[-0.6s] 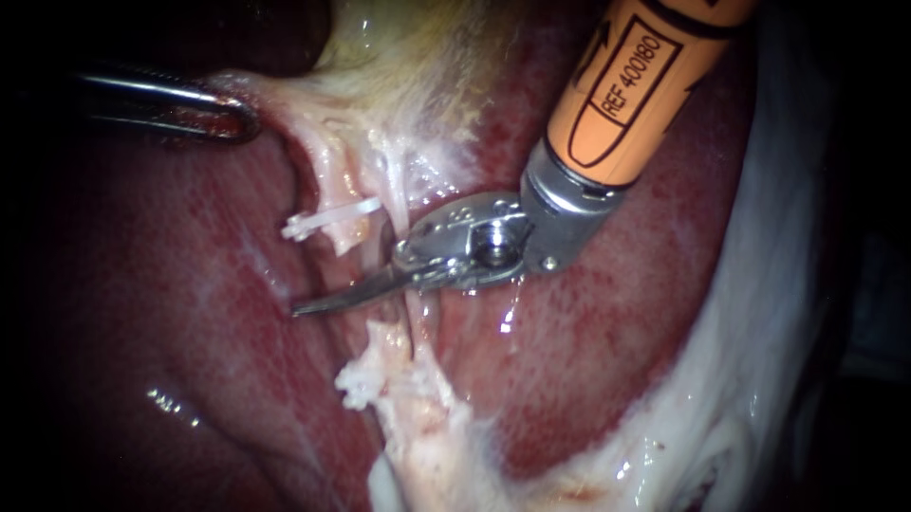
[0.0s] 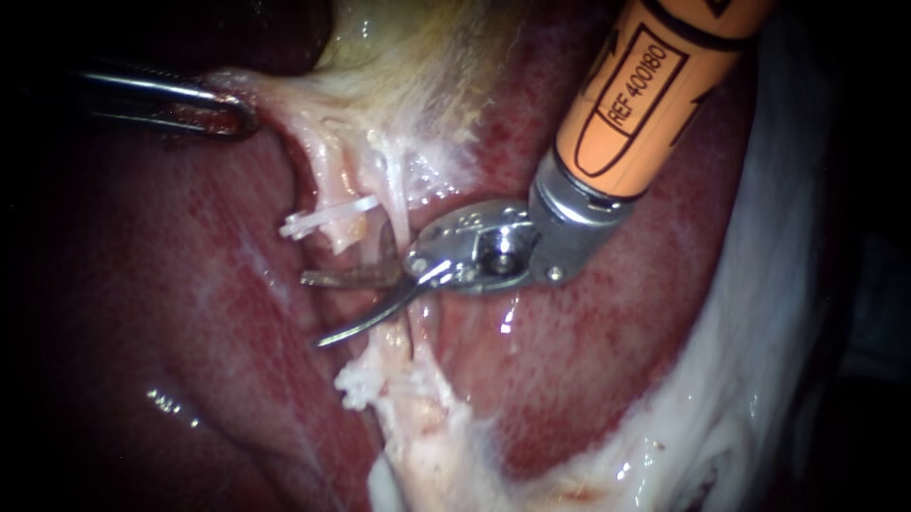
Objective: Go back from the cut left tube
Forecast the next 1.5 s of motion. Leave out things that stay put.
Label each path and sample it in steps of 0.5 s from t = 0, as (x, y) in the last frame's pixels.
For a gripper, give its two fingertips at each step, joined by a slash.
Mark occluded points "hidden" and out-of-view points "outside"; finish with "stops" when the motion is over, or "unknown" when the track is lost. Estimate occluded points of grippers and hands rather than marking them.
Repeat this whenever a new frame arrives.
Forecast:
gallbladder with clipped duct: (389, 90) (389, 90) (392, 91) (408, 100)
left gripper (forceps): (251, 110)/(251, 129) (251, 108)/(251, 128) (257, 112)/(256, 133) (286, 137)/(283, 159)
right gripper (scissors): (300, 277)/(317, 343) (470, 253)/(482, 335) (577, 234)/(586, 321) (605, 228)/(612, 315)

